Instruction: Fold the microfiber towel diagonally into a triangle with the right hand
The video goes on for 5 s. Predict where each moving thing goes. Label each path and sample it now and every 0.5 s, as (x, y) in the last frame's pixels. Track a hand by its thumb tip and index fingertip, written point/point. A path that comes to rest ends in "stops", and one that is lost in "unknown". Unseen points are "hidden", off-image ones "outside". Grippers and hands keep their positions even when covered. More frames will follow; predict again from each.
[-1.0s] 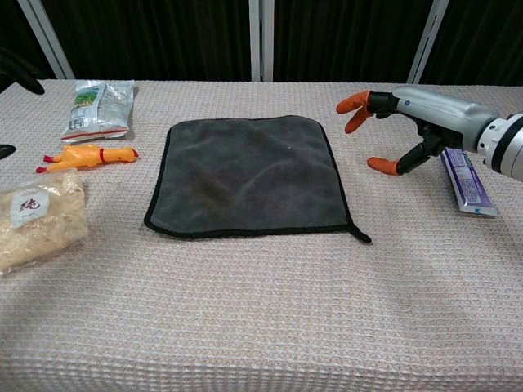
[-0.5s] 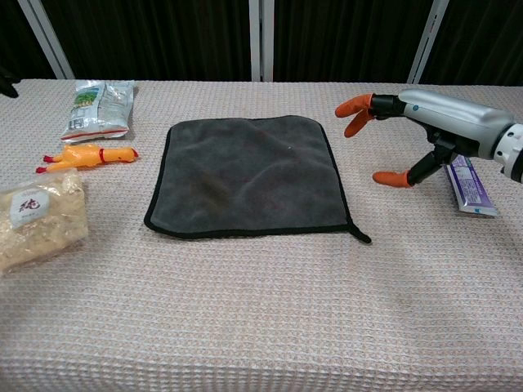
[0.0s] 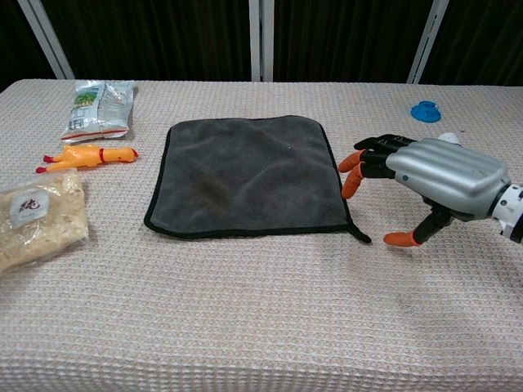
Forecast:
gray and green microfiber towel: (248, 179) (246, 178) (256, 182) (310, 209) (301, 215) (285, 206) (275, 199) (275, 196) stops
right robot hand: (385, 238)/(344, 197) (345, 228)/(323, 205) (354, 209)/(347, 208) (447, 226)/(436, 227) (363, 183)/(354, 184) (277, 156)/(270, 156) (237, 146)/(231, 146) (234, 154)/(226, 152) (292, 131)/(244, 63) (387, 148)/(358, 116) (371, 150)/(362, 139)

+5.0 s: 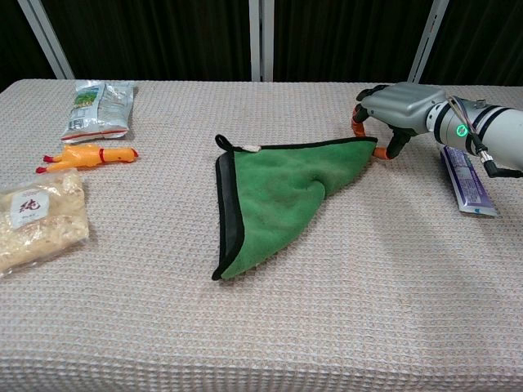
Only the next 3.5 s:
gray and green microfiber towel: (279, 194) (284, 189) (284, 186) (271, 201) (266, 205) (261, 212) stops
right robot hand: (371, 150)/(362, 139) (371, 133)/(364, 125) (354, 109)/(346, 105) (274, 164)/(263, 167) (235, 211)/(221, 216) (234, 239)/(220, 246) (290, 223)/(187, 158) (422, 127)/(362, 32)

